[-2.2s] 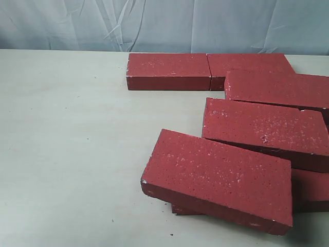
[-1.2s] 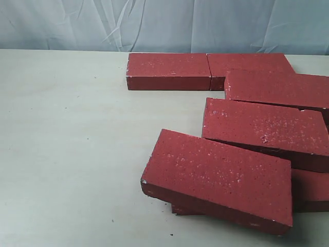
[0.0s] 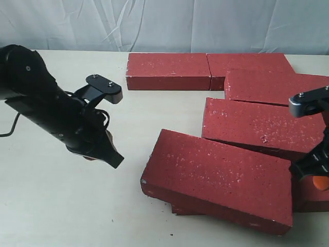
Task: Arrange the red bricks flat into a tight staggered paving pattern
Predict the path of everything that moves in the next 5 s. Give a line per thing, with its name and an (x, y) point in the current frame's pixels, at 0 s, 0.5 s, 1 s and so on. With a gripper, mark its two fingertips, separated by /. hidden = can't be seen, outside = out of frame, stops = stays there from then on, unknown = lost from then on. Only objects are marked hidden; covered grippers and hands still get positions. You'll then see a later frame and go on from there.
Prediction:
red brick: (218, 181) (218, 181) (219, 181) (220, 178) (147, 142) (124, 115) (119, 107) (124, 112) (124, 113) (126, 111) (131, 108)
robot's left gripper: (115, 158)/(115, 159) (129, 166)/(129, 166) (147, 173)/(147, 173) (149, 169)/(149, 169) (84, 139)/(84, 139) (53, 117)/(54, 117) (69, 118)/(69, 118) (62, 112)/(62, 112) (50, 105)/(50, 105) (56, 119)/(57, 119) (75, 116)/(75, 116)
robot's right gripper: (320, 185)/(320, 185) (302, 205)/(302, 205) (296, 210)/(296, 210) (294, 209)/(294, 209) (217, 162)/(217, 162) (172, 113)/(172, 113) (172, 108)/(172, 108) (187, 102)/(187, 102) (159, 105)/(159, 105) (137, 130)/(137, 130) (135, 131)/(135, 131)

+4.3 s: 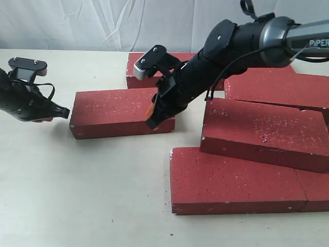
red brick: (124, 113) (129, 110) (133, 107) (138, 103) (139, 103) (140, 102) (142, 98) (142, 98) (142, 98) (145, 98) (152, 99)
robot's left gripper: (53, 117)/(53, 117) (73, 122)/(73, 122) (85, 117)/(85, 117) (91, 109)/(91, 109) (89, 103)/(90, 104) (86, 114)/(86, 114) (85, 112)/(86, 113) (84, 107)/(84, 107) (83, 104)/(83, 104) (104, 106)/(104, 106) (106, 106)/(106, 106)
robot's right gripper: (147, 116)/(147, 116) (132, 133)/(132, 133) (135, 125)/(135, 125) (146, 113)/(146, 113) (138, 124)/(138, 124) (139, 117)/(139, 117) (138, 116)/(138, 116) (163, 117)/(163, 117) (163, 117)/(163, 117) (166, 117)/(166, 117) (168, 115)/(168, 115)

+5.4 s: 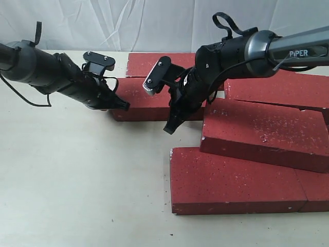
red brick: (158, 99) (162, 99) (163, 99) (163, 99) (165, 99) (166, 99) (167, 99) (171, 99) (174, 99) (178, 99) (182, 99)
red brick: (266, 134) (266, 134) (270, 134) (289, 135) (294, 135) stops
robot's left gripper: (117, 107)/(117, 107) (119, 108)/(120, 108) (117, 109)/(117, 109) (117, 109)/(117, 109) (107, 109)/(107, 109) (116, 109)/(116, 109) (121, 108)/(121, 108) (129, 109)/(129, 109) (129, 109)/(129, 109) (125, 107)/(126, 108) (137, 107)/(137, 107)
robot's right gripper: (173, 115)/(173, 115) (179, 106)/(179, 106) (186, 123)/(186, 123) (218, 122)/(218, 122) (180, 106)/(180, 106) (176, 117)/(176, 117) (182, 123)/(182, 123) (183, 118)/(183, 118) (189, 118)/(189, 118) (190, 110)/(190, 110) (189, 110)/(189, 110)

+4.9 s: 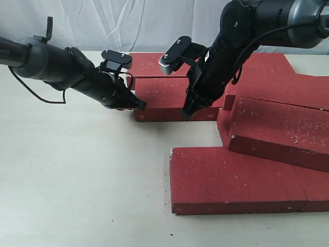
red brick: (180, 99) (187, 99) (193, 99) (198, 99) (201, 99) (203, 99) (205, 99) (208, 99) (210, 99) stops
robot's left gripper: (135, 107)/(135, 107) (148, 110)/(148, 110) (151, 108)/(152, 108) (140, 107)/(140, 107) (157, 106)/(157, 106) (160, 106)/(160, 106) (156, 108)/(157, 108) (151, 110)/(151, 110) (166, 107)/(166, 107) (170, 107)/(170, 107) (165, 104)/(165, 104)
robot's right gripper: (190, 110)/(190, 110) (189, 110)/(189, 110) (188, 111)/(188, 111) (185, 109)/(185, 109) (184, 107)/(184, 107) (184, 108)/(184, 108) (185, 109)/(185, 109) (242, 67)/(242, 67) (269, 58)/(269, 58) (267, 56)/(267, 56) (266, 56)/(266, 56)

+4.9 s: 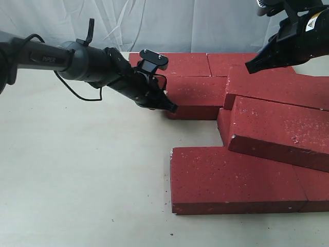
red brick: (294, 135) (294, 135) (294, 135) (294, 135) (294, 135) (295, 131) (297, 125) (281, 116) (209, 104) (140, 98) (97, 106)
robot's left gripper: (167, 106)/(167, 106) (153, 100)/(154, 100) (159, 97)/(160, 97) (199, 130)/(199, 130) (220, 136)/(220, 137) (231, 136)/(232, 136) (232, 136)/(232, 136) (214, 127)/(214, 127) (145, 112)/(145, 112) (75, 101)/(75, 101) (31, 109)/(32, 109)
robot's right gripper: (266, 56)/(266, 56) (265, 56)/(265, 56) (277, 30)/(277, 30) outside outside outside outside outside (270, 102)/(270, 102) (193, 107)/(193, 107) (151, 122)/(151, 122)

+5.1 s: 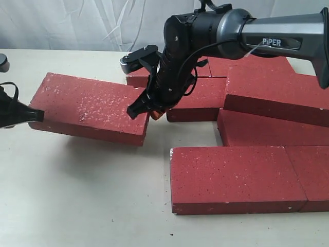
red brick: (91, 109) (98, 130) (98, 130) (98, 130) (98, 130) (99, 130) (99, 130) (106, 134) (112, 135) (115, 135) (115, 135)
robot's left gripper: (29, 116)/(29, 116) (28, 123)/(28, 123) (14, 92)/(14, 92) (17, 116)/(17, 116) (38, 125)/(38, 125) (39, 127)/(39, 127) (51, 134)/(51, 134) (55, 140)/(56, 140) (60, 143)/(60, 143) (59, 135)/(59, 135) (58, 133)/(58, 133)
robot's right gripper: (151, 119)/(151, 119) (175, 118)/(175, 118) (189, 117)/(189, 117) (167, 114)/(167, 114) (163, 122)/(163, 122) (160, 125)/(160, 125) (155, 130)/(155, 130) (164, 131)/(164, 131) (170, 131)/(170, 131) (197, 108)/(197, 108) (218, 89)/(218, 89)

